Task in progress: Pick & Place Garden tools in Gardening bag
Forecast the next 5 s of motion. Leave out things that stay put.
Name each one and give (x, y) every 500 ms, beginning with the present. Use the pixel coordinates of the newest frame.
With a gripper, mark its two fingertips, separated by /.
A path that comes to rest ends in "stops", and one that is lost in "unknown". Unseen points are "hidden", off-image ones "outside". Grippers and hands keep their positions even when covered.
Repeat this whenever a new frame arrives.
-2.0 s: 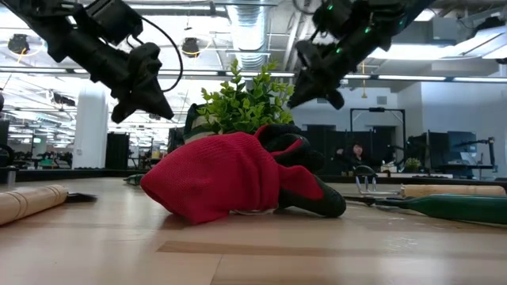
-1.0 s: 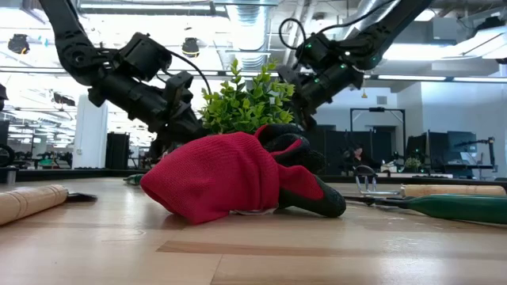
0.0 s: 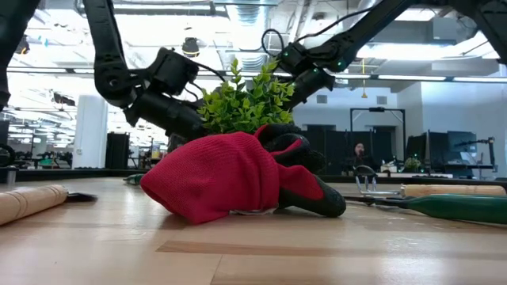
robot's left gripper: (246, 149)/(246, 148) (226, 119)/(226, 119) (201, 109)/(201, 108) (199, 107)/(199, 107) (199, 108)/(199, 108) (199, 108)/(199, 108) (201, 106)/(201, 106) (206, 86)/(206, 86) (208, 74)/(208, 74) (208, 74)/(208, 74) (208, 70)/(208, 70)
robot's right gripper: (247, 122)/(247, 122) (265, 93)/(265, 93) (275, 105)/(275, 105) (271, 131)/(271, 131) (272, 158)/(272, 158) (276, 150)/(276, 150) (294, 111)/(294, 111) (301, 75)/(301, 75) stops

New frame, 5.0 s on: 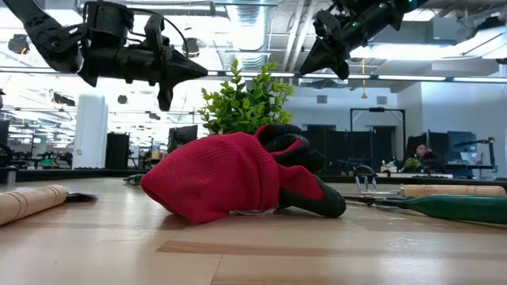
robot's left gripper: (208, 70)/(208, 70) (196, 63)/(196, 63) (186, 63)/(186, 63) (186, 61)/(186, 61) (186, 60)/(186, 60) (181, 37)/(181, 37) (167, 1)/(167, 0) outside outside outside outside
robot's right gripper: (300, 72)/(300, 72) (300, 72)/(300, 72) (300, 72)/(300, 72) (294, 58)/(294, 58) (289, 35)/(289, 35) (280, 22)/(280, 22) outside outside outside outside (273, 59)/(273, 59)

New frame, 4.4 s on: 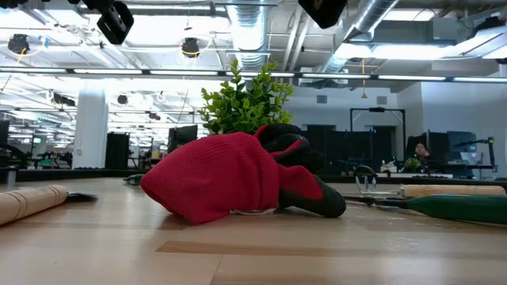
red and black gardening gloves: (242, 174) (242, 174) (242, 174) (242, 174) (242, 174) (242, 176) (245, 175) (250, 147) (262, 80) (275, 13) (260, 40)
robot's right gripper: outside (276, 67)/(276, 67) (279, 89)/(279, 89) (278, 83)/(277, 88) (284, 78)/(280, 101) (274, 132)/(271, 147) (291, 177)/(285, 185) (289, 164)/(289, 164) (291, 66)/(291, 67) outside (258, 39)/(258, 40)

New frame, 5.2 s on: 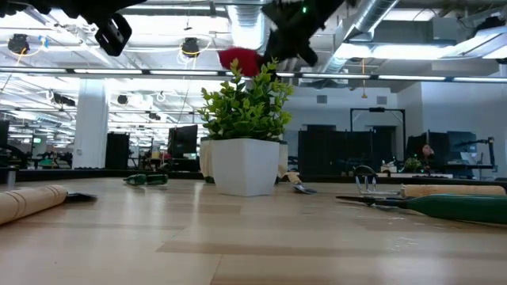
red and black gardening gloves: (252, 65) (250, 92) hidden hidden hidden hidden hidden hidden hidden hidden hidden
robot's left gripper: outside (170, 22)/(169, 22) (176, 32)/(176, 32) (177, 34)/(177, 34) (177, 34)/(177, 34) (177, 34)/(177, 34) (178, 36)/(178, 36) (190, 67)/(190, 67) (205, 68)/(205, 68) stops
robot's right gripper: (262, 67)/(262, 68) (261, 102)/(261, 102) (260, 108)/(260, 108) (259, 109)/(262, 111) (253, 107)/(264, 112) (248, 84)/(252, 85) (253, 87)/(253, 87) (256, 94)/(256, 94) (252, 96)/(252, 96) (237, 106)/(237, 106) (242, 123)/(242, 123)

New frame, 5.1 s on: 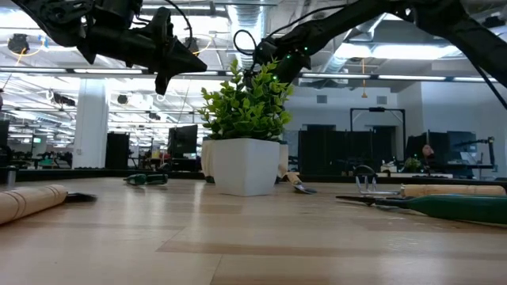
robot's left gripper: (207, 67)/(207, 67) (207, 68)/(207, 68) (207, 68)/(207, 68) (207, 68)/(207, 68) (206, 71)/(206, 71) (206, 70)/(206, 69) (207, 64)/(207, 64) (207, 56)/(207, 56) (208, 50)/(208, 50) (205, 39)/(205, 39) (206, 37)/(206, 36)
robot's right gripper: (246, 124)/(246, 124) (246, 125)/(246, 125) (241, 91)/(241, 91) (254, 55)/(254, 55) (278, 84)/(278, 84) (298, 90)/(298, 90) (306, 94)/(306, 94) (319, 98)/(319, 98) (333, 98)/(333, 98) (378, 86)/(378, 86) (400, 110)/(400, 110)

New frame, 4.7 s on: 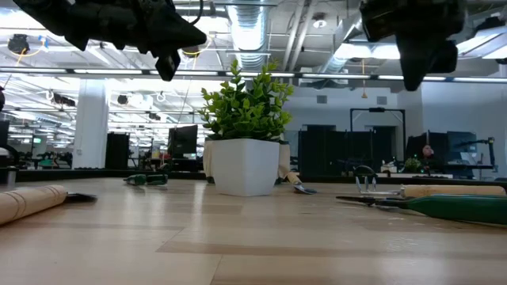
hand rake with wooden handle: (432, 190) (432, 190) (432, 190) (432, 190) (432, 190) (432, 190) (431, 190) (430, 191) (413, 174) (365, 128) (321, 93)
robot's right gripper: (407, 90)/(407, 90) (382, 121)/(382, 121) (399, 141)/(399, 141) (376, 165)/(376, 165) (379, 171)/(385, 178) (402, 170)/(410, 177) (414, 188)/(421, 193) (415, 202)/(419, 202) (404, 189)/(407, 189) (358, 130)/(361, 132) (307, 86)/(310, 88)

